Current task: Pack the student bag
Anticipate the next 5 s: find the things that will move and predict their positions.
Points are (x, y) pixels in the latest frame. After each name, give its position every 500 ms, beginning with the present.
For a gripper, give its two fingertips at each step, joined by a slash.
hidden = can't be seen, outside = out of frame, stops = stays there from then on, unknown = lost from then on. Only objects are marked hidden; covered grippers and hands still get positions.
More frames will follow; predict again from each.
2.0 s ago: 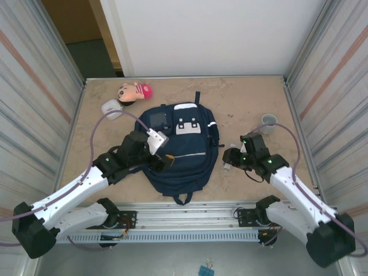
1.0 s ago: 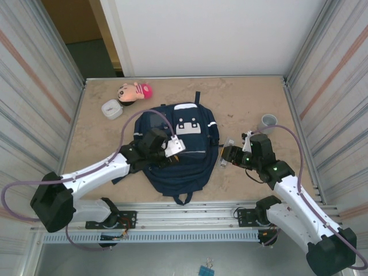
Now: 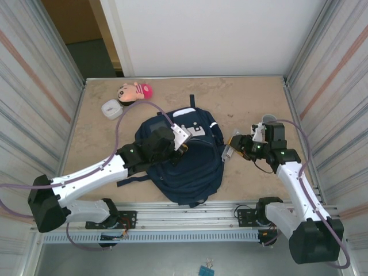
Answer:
clear plastic pencil case: (231, 145) (212, 158) (197, 160) (192, 152) (191, 151) (192, 151) (193, 151) hidden hidden hidden hidden
robot's left gripper: (185, 144)/(186, 145) (186, 140)/(186, 140) (189, 141)/(189, 142) (189, 140)/(190, 140) (187, 141)/(188, 142) (191, 148)/(192, 149) (167, 148)/(178, 155) (154, 157)/(165, 161) (166, 159)/(175, 163) (171, 163)/(178, 167) (172, 168)/(174, 169)
robot's right gripper: (229, 142)/(234, 147) (213, 156)/(217, 161) (194, 155)/(199, 161) (193, 142)/(199, 152) (201, 142)/(206, 148) (196, 137)/(201, 145) (199, 136)/(200, 138) (198, 136)/(200, 138) (200, 135)/(201, 137) (201, 133)/(202, 135) (202, 132)/(202, 134)

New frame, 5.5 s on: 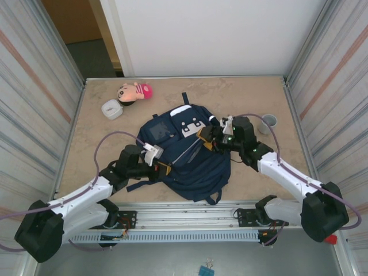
navy blue backpack: (187, 151) (187, 151) (187, 151) (187, 150) (187, 149) (187, 148) (187, 148) (187, 148) (187, 148) (186, 147) (181, 144)
robot's left gripper: (170, 168)/(170, 168) (168, 169)/(169, 169) (178, 174)/(178, 174) (183, 168)/(183, 168) (160, 152)/(176, 158) (158, 166)/(167, 157) (171, 164)/(176, 156) (177, 161)/(177, 161) (178, 161)/(179, 161) (179, 158)/(179, 158) (175, 157)/(175, 157)
robot's right gripper: (198, 133)/(202, 140) (189, 157)/(190, 158) (187, 149)/(187, 149) (194, 145)/(194, 146) (201, 147)/(208, 151) (197, 163)/(205, 164) (195, 156)/(201, 158) (197, 159)/(204, 160) (184, 176)/(194, 175) (182, 174)/(190, 174) (190, 167)/(190, 167)

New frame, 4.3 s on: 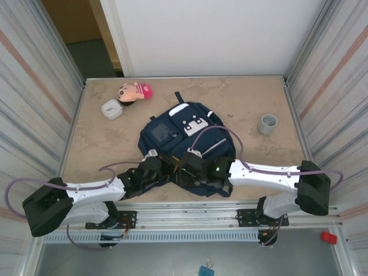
navy blue backpack: (187, 148) (185, 145) (175, 143) (175, 143) (175, 143) (175, 143) (176, 142) (178, 141) (179, 141) (178, 141) (176, 145)
robot's left gripper: (179, 160)/(179, 160) (177, 157)/(177, 156) (174, 157)/(174, 157) (175, 158)/(175, 157) (174, 157)/(174, 156) (174, 159)/(175, 155) (180, 159)/(181, 153) (185, 155)/(185, 155) (186, 155)/(186, 154) (183, 154)/(183, 154) (174, 157)/(174, 157)
robot's right gripper: (180, 177)/(190, 176) (188, 170)/(190, 170) (190, 164)/(191, 164) (186, 167)/(191, 167) (184, 161)/(193, 162) (189, 153)/(190, 153) (191, 153)/(192, 153) (191, 159)/(199, 159) (189, 164)/(197, 164) (196, 159)/(197, 159) (205, 156)/(205, 156)

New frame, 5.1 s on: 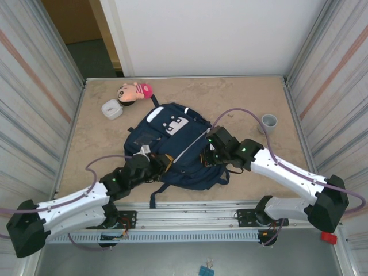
robot's left gripper: (172, 158)/(172, 158) (159, 152)/(159, 151) (155, 149)/(161, 143) (158, 161)/(163, 153) (155, 157)/(155, 157) (143, 140)/(143, 140) (159, 152)/(164, 145) (167, 167)/(173, 159) (164, 158)/(164, 158) (143, 156)/(146, 152) (161, 149)/(172, 150)
robot's right gripper: (204, 157)/(205, 157) (187, 169)/(188, 169) (179, 172)/(179, 171) (178, 172)/(178, 172) (182, 166)/(182, 166) (196, 164)/(197, 164) (191, 167)/(191, 167) (190, 167)/(191, 167) (191, 164)/(191, 164) (196, 158)/(196, 158) (194, 159)/(195, 159)

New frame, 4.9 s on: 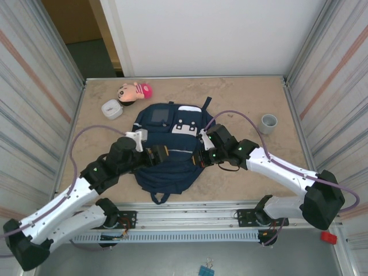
navy blue backpack: (171, 147) (171, 147) (171, 148) (171, 149) (173, 145) (174, 141) (173, 140) (184, 130) (198, 124) stops
robot's left gripper: (156, 151)/(167, 149) (175, 145)/(182, 160) (189, 156)/(189, 159) (187, 158)/(187, 159) (184, 145)/(190, 167) (147, 132)/(166, 137) (140, 167)/(154, 165) (160, 154)/(169, 153) (165, 137)/(179, 138) (121, 136)/(143, 139) (114, 135)/(134, 137)
robot's right gripper: (194, 159)/(195, 159) (194, 159)/(195, 159) (196, 161)/(197, 161) (198, 152)/(199, 152) (202, 143)/(213, 144) (203, 133)/(221, 136) (195, 161)/(210, 163) (207, 148)/(219, 153) (217, 143)/(232, 148) (254, 132)/(273, 138) (244, 133)/(263, 135)

